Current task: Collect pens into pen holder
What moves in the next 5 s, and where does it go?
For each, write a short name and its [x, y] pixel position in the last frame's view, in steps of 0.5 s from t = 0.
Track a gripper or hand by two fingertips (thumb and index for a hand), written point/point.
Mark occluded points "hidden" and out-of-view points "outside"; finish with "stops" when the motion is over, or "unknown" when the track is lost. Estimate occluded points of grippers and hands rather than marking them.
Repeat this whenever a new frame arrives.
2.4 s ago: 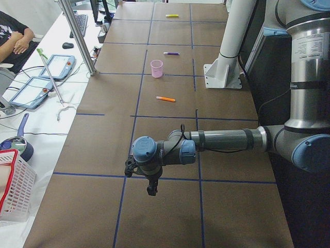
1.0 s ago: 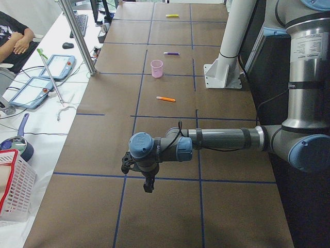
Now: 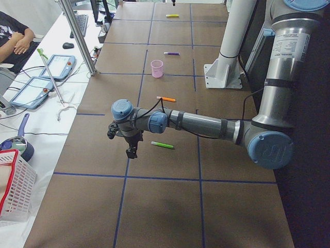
robot's left gripper: [136, 157]/[141, 142] [135, 141]/[142, 128] [138, 139]/[145, 126] [139, 139]/[146, 126] [140, 139]/[146, 127] [142, 140]/[149, 128] [147, 145]/[154, 133] [149, 150]/[155, 138] [150, 150]/[156, 139] stops
robot's right gripper: [174, 7]/[173, 3] [175, 9]/[173, 5] [175, 12]/[174, 7] [174, 15]/[173, 11] [170, 19]/[170, 15] stops

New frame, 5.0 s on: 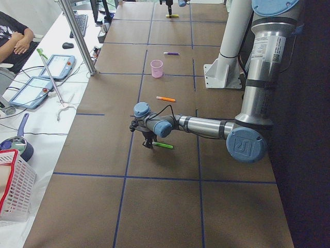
green pen: [162, 145] [161, 145] [161, 144] [148, 127] [141, 105] [137, 80] [140, 65] [148, 60] [153, 59] [154, 63] [156, 66]
robot's left gripper: [151, 149]/[156, 140] [153, 145]/[154, 143] [153, 143]/[154, 141] [142, 129]/[143, 127] [127, 96]/[128, 94] [124, 73]/[126, 71] [133, 58]/[134, 56] [141, 51]/[142, 49] [145, 56]/[146, 55] [147, 60]/[148, 58] [146, 62]/[149, 54]

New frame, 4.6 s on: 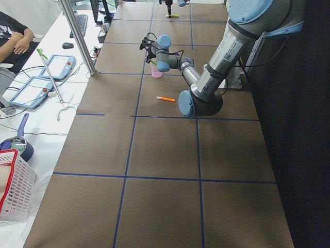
yellow pen: [172, 16] [172, 16] [172, 16] [172, 16] [171, 16] [166, 14] [162, 12] [158, 13] [154, 17] [150, 21] [151, 28]
robot's left gripper: [147, 60]/[148, 58] [146, 62]/[150, 53] [142, 64]/[146, 54] [137, 68]/[141, 57] [136, 70]/[139, 59] [134, 76]/[137, 66] [137, 87]/[142, 77] [146, 95]/[151, 86] [153, 98]/[158, 90] [157, 101]/[162, 93] [161, 102]/[166, 94]
robot's right gripper: [170, 19]/[170, 15] [170, 19]/[170, 15] [170, 19]/[170, 15] [170, 19]/[170, 16] [170, 19]/[169, 18] [167, 18]/[167, 17] [160, 15]/[160, 15] [153, 10]/[152, 9] [147, 14]/[147, 13] [146, 21]/[145, 21] [145, 27]/[145, 27]

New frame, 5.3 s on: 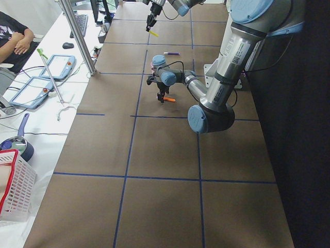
orange pen: [166, 99] [166, 99] [166, 99] [166, 99] [166, 99] [166, 99] [166, 99] [166, 99] [164, 96] [162, 93] [157, 86]
yellow pen: [153, 33] [153, 40] [153, 46] [152, 54] hidden hidden hidden [155, 67] hidden hidden hidden
robot's left gripper: [163, 103]/[168, 94] [163, 102]/[168, 94] [163, 101]/[168, 93] [163, 101]/[168, 93] [163, 101]/[168, 93] [163, 101]/[168, 93] [163, 101]/[168, 93] [164, 101]/[168, 95] [165, 100]/[166, 97] [163, 97]/[164, 96] [155, 89]/[156, 87]
robot's right gripper: [147, 33]/[147, 32] [150, 41]/[149, 41] [149, 46]/[148, 45] [146, 53]/[145, 52] [149, 60]/[149, 59] [152, 61]/[151, 60] [152, 61]/[149, 57] [146, 48]/[143, 44] [142, 37]/[140, 33] [142, 36]/[140, 33] [144, 37]/[144, 33]

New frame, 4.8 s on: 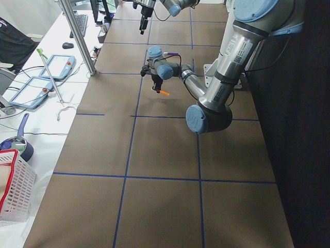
orange pen: [160, 91] [151, 79] [147, 68] [144, 59] [144, 55] [143, 52] [143, 52] [144, 52] [145, 53] [147, 54] [149, 59]
hand on the left: outside outside outside outside outside outside outside outside [15, 42]/[18, 45] [20, 45]/[24, 48] [22, 38]/[26, 41]
hand on the right: outside outside outside outside outside [26, 16]/[29, 17] outside outside [30, 32]/[34, 35] [35, 33]/[39, 36] [21, 38]/[21, 43]
robot's left gripper: [159, 93]/[160, 91] [149, 81]/[150, 79] [145, 69]/[146, 67] [141, 58]/[142, 57] [140, 54]/[140, 53] [141, 53]/[142, 51] [141, 53]/[142, 51] [142, 54]/[142, 52] [143, 55]/[144, 53] [145, 56]/[146, 54] [147, 59]/[148, 57]
robot's right gripper: [143, 36]/[141, 32] [149, 39]/[149, 34] [159, 41]/[160, 35] [164, 50]/[164, 43] [163, 54]/[163, 48] [163, 54]/[164, 48] [170, 56]/[171, 49] stops

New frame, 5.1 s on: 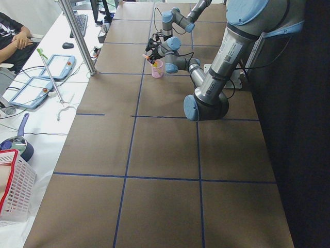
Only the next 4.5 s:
orange pen: [150, 60] [151, 62] [155, 66] [157, 69] stops
purple pen: hidden hidden hidden hidden hidden hidden hidden [167, 51] [160, 48] [156, 47]
hand on the left: [23, 35]/[27, 38] [23, 40]/[27, 43] [26, 38]/[30, 41] [20, 37]/[24, 41] [8, 41]/[11, 44] [7, 40]/[10, 44] [15, 38]/[19, 41] [22, 36]/[26, 39] [23, 38]/[28, 40] [23, 39]/[28, 41]
hand on the right: [15, 40]/[14, 46] [24, 38]/[26, 41] [29, 36]/[33, 39] [26, 34]/[30, 37] [20, 31]/[22, 34] [16, 32]/[18, 36] [15, 37]/[16, 42] [14, 40]/[15, 47] [13, 41]/[14, 48] [12, 42]/[13, 49]
robot's left gripper: [148, 61]/[149, 59] [150, 62]/[150, 60] [149, 64]/[152, 57] [148, 63]/[152, 52] [141, 62]/[144, 51] [131, 64]/[134, 52] [121, 70]/[124, 57] [109, 95]/[115, 82] [98, 139]/[107, 124] [109, 178]/[120, 161]
robot's right gripper: [170, 57]/[170, 51] [169, 57]/[170, 51] [169, 57]/[170, 51] [169, 57]/[169, 51] [169, 57]/[169, 53] [169, 56]/[169, 55] [167, 55]/[168, 54] [165, 53]/[165, 52] [159, 52]/[159, 51] [149, 43]/[149, 42]

